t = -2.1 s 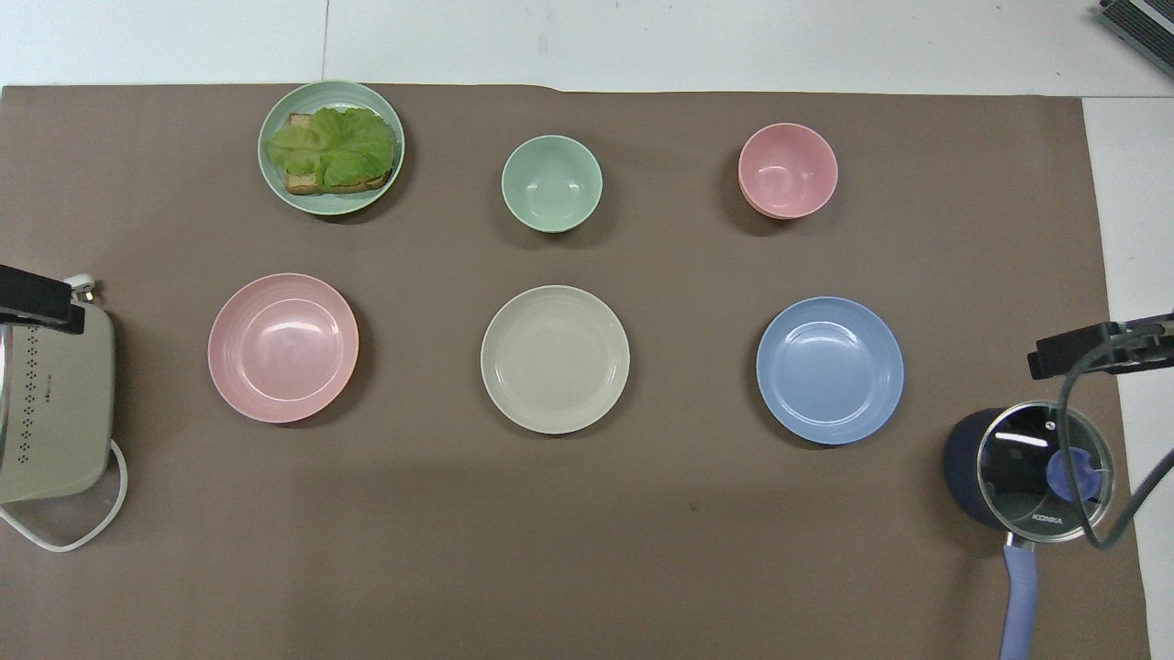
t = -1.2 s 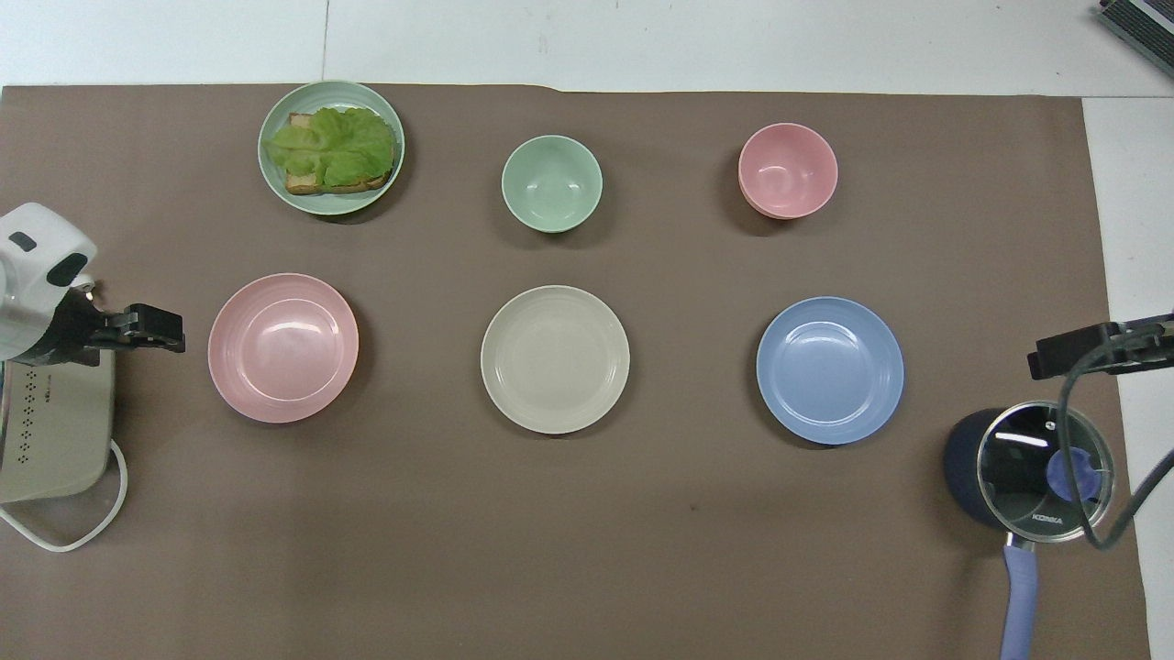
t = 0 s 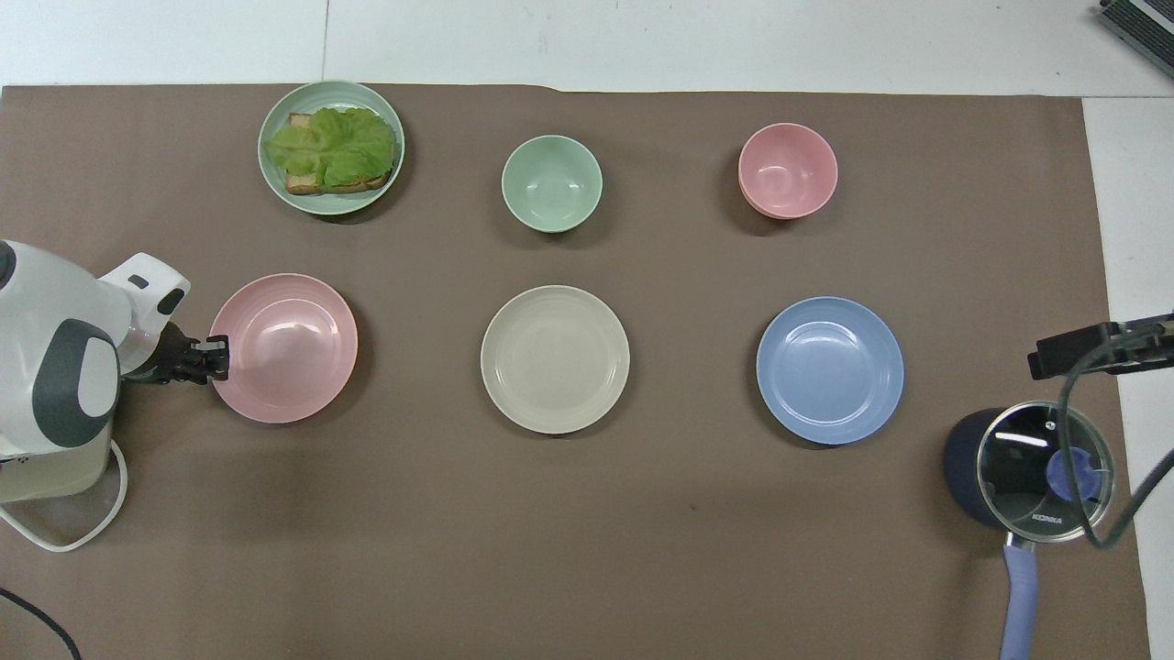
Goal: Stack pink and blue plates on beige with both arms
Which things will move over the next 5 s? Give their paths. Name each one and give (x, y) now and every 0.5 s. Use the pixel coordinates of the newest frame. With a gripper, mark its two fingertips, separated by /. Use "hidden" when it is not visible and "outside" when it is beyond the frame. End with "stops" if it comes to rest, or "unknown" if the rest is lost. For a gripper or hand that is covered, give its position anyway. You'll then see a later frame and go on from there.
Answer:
pink plate: (282, 346) (281, 343) (352, 320) (490, 324) (537, 340) (552, 349) stops
robot's left gripper: (223, 370)/(200, 376) (189, 372)/(186, 372) (250, 345)/(246, 346) (423, 352)/(420, 353) (471, 364)/(468, 365) (488, 370)/(484, 371) (505, 363)/(468, 376) (424, 318)/(355, 338) (196, 285)/(108, 302) (127, 279)/(26, 289) (115, 282)/(11, 293)
robot's right gripper: (1145, 357)/(1040, 366) (1146, 357)/(1040, 366) (1152, 358)/(1046, 366) (1159, 360)/(1055, 365) (1099, 357)/(1007, 360) (1010, 358)/(934, 365) (962, 364)/(896, 376) (938, 369)/(877, 380) (908, 373)/(881, 378) (904, 367)/(898, 368) (925, 376)/(922, 377)

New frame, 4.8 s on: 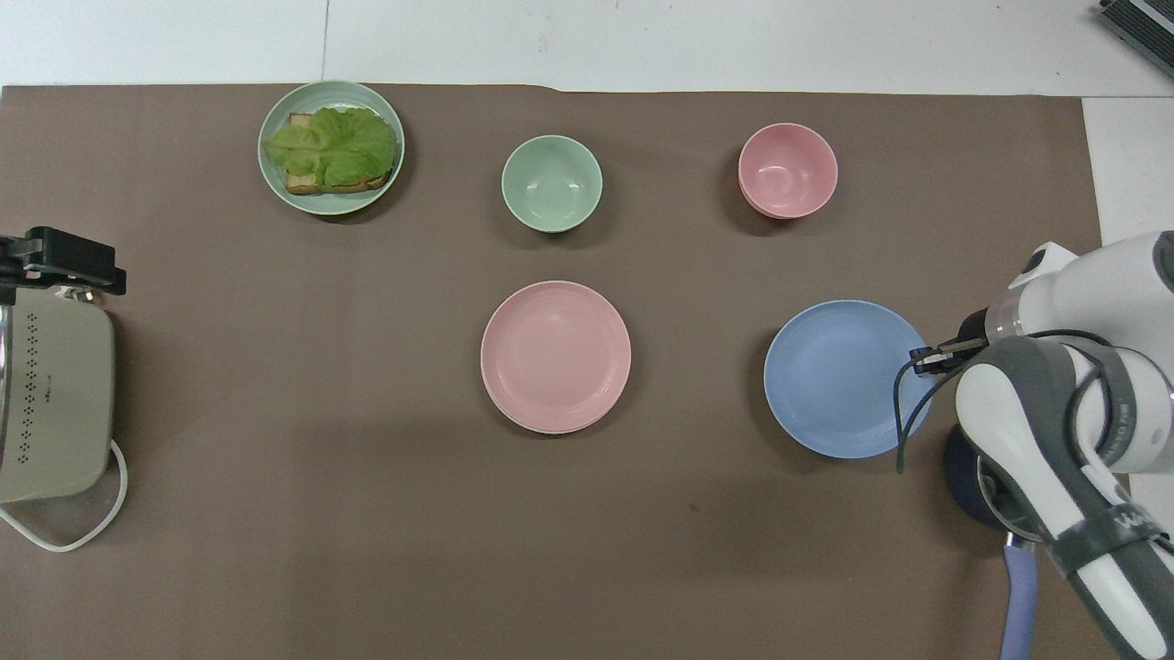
blue plate: (846, 378) (808, 394) (720, 380) (615, 346) (559, 350) stops
robot's right gripper: (924, 368)/(920, 368) (901, 386)/(898, 387) (804, 385)/(800, 385) (697, 361)/(693, 360) (634, 364)/(630, 364) (624, 370)/(620, 369) (637, 369)/(609, 365) (667, 334)/(600, 326) (792, 303)/(717, 298) (926, 320)/(843, 315) (1040, 352)/(954, 349)

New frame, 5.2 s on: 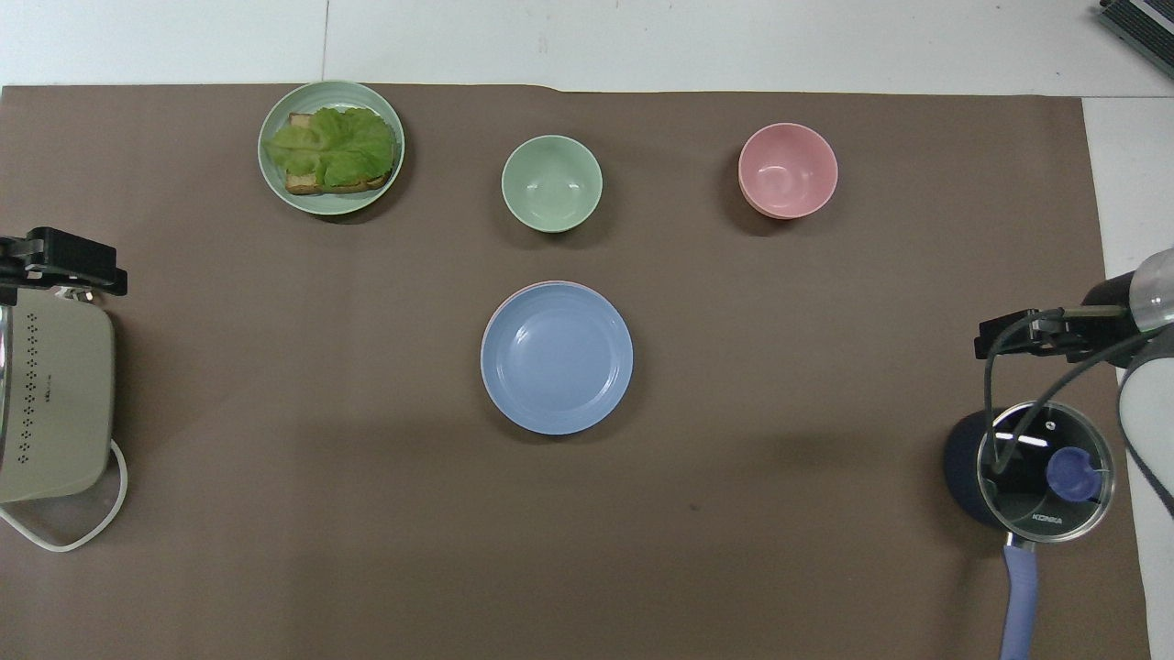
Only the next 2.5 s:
robot's right gripper: (1067, 351)/(981, 348) (1137, 331)/(1038, 330) outside/(1094, 339) outside/(1082, 351) outside/(1080, 359) outside/(1080, 360)

